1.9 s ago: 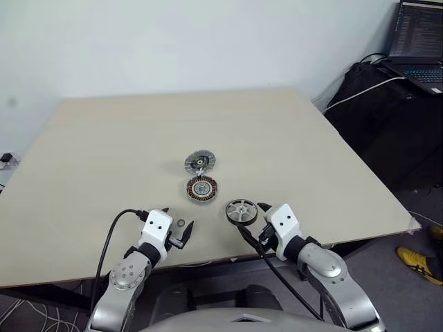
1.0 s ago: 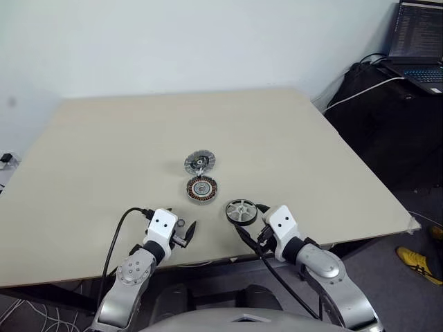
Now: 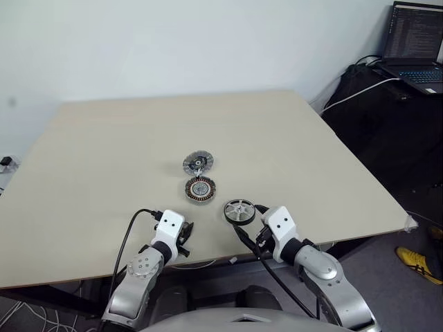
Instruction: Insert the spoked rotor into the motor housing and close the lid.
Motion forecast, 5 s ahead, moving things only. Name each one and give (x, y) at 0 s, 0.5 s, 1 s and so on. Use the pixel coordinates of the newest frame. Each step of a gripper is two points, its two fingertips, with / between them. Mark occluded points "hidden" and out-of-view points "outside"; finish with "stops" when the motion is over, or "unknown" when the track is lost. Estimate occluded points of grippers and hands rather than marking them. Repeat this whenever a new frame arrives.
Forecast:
left gripper: (186, 222)/(193, 222) (182, 211)/(188, 211) (190, 199)/(196, 200) (198, 188)/(204, 188) (201, 184)/(207, 185) (198, 181)/(207, 183) (172, 197)/(174, 197) (179, 208)/(181, 208) (176, 208)/(179, 209) (179, 207)/(182, 207) (181, 205)/(183, 205)
right gripper: (233, 224)/(254, 205) (233, 224)/(255, 204) (233, 223)/(255, 203) (233, 222)/(255, 202) (233, 222)/(255, 202) (233, 222)/(254, 201) (220, 198)/(225, 193) (205, 192)/(208, 189) (198, 188)/(201, 186) (195, 186)/(198, 184) (197, 176)/(200, 174)

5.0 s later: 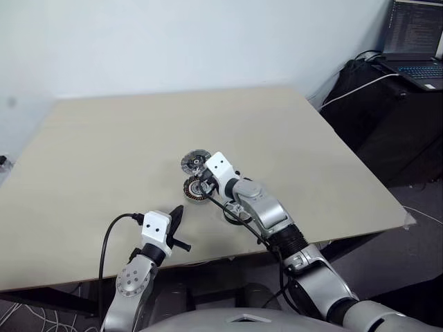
spoked rotor: (239, 212) (239, 212) (239, 212) (239, 212) (239, 212) (239, 212) (240, 212) (238, 212) (222, 194) (198, 181) (193, 184)
right gripper: (197, 176)/(200, 174) (195, 180)/(197, 178) (195, 188)/(198, 186) (216, 194)/(218, 191) (236, 200)/(238, 196) (251, 208)/(251, 203) (247, 212)/(245, 206) (246, 214)/(244, 208) (230, 195)/(229, 191) (205, 181)/(204, 177) (199, 184)/(198, 180)

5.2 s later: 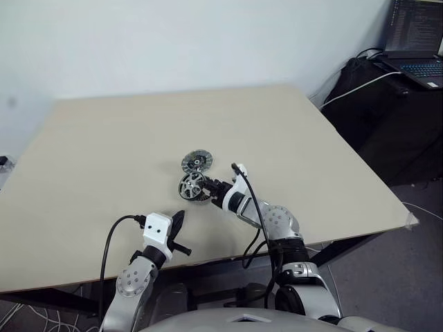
right gripper: (199, 186)/(197, 182) (200, 185)/(199, 181) (202, 185)/(200, 181) (204, 184)/(203, 180) (201, 189)/(200, 185) (203, 187)/(202, 183) (206, 184)/(205, 180) (208, 184)/(202, 176) (232, 176)/(234, 173) (206, 183)/(209, 181) (202, 187)/(204, 184)

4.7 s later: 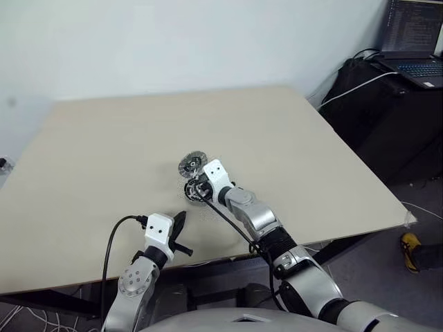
spoked rotor: (199, 189) (199, 189) (199, 189) (199, 189) (203, 188) (216, 196) (229, 209) (225, 209) (219, 207) (214, 203) (213, 202)
motor housing with copper coils: (200, 191) (200, 191) (200, 191) (200, 191) (203, 190) (215, 199) (228, 212) (225, 212) (219, 210) (214, 206) (213, 205)
round gray motor lid: (192, 164) (192, 164) (194, 164) (194, 164) (205, 167) (225, 177) (245, 190) (245, 192) (237, 193) hidden hidden
right gripper: (198, 185)/(201, 183) (204, 188)/(207, 185) (201, 192)/(201, 189) (206, 197)/(205, 192) (208, 200)/(205, 188) (215, 211)/(214, 192) (222, 221)/(229, 202) (214, 219)/(225, 198) (202, 216)/(211, 196) (192, 205)/(199, 195) (185, 187)/(188, 183)

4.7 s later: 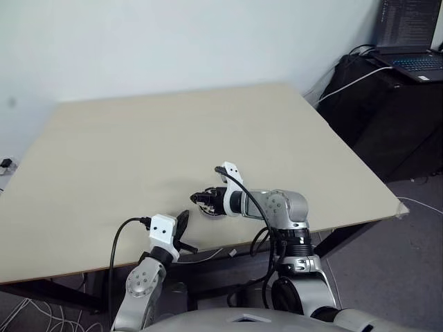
round gray motor lid: hidden hidden (231, 197) (233, 198) (232, 197) (222, 200) (215, 203) (213, 209) stops
left gripper: (186, 210)/(189, 210) (180, 215)/(183, 216) (174, 221)/(176, 222) (172, 222)/(175, 222) (181, 221)/(184, 222) (187, 221)/(190, 223) (183, 221)/(186, 222) (183, 218)/(186, 219) stops
right gripper: (190, 199)/(195, 194) (181, 180)/(184, 176) (171, 161)/(173, 158) (241, 151)/(243, 148) (247, 184)/(249, 182) (223, 199)/(226, 196) (210, 198)/(212, 195) (204, 204)/(208, 199) (207, 212)/(215, 194) stops

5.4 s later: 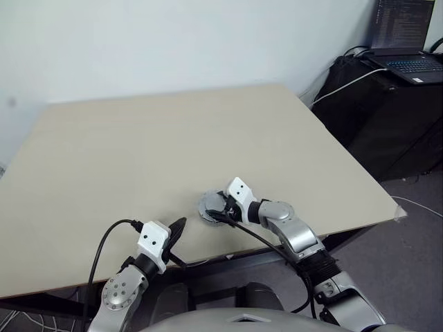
round gray motor lid: (214, 205) (215, 207) (215, 207) (215, 207) (216, 207) (215, 207) (215, 207) (216, 207) (218, 208) (222, 208) (223, 208)
left gripper: (184, 217)/(187, 218) (183, 219)/(186, 221) (183, 220)/(186, 221) (183, 219)/(186, 220) (183, 214)/(186, 215) (177, 195)/(179, 196) (193, 198)/(195, 199) (204, 200)/(205, 202) (206, 200)/(207, 202) (209, 200)/(210, 203) (210, 201)/(211, 203)
right gripper: (206, 211)/(217, 193) (206, 212)/(217, 194) (206, 212)/(217, 193) (207, 212)/(217, 193) (208, 212)/(218, 193) (207, 212)/(217, 194) (206, 213)/(216, 194) (206, 213)/(217, 194) (207, 214)/(218, 194) (219, 219)/(233, 198) (223, 213)/(243, 206)

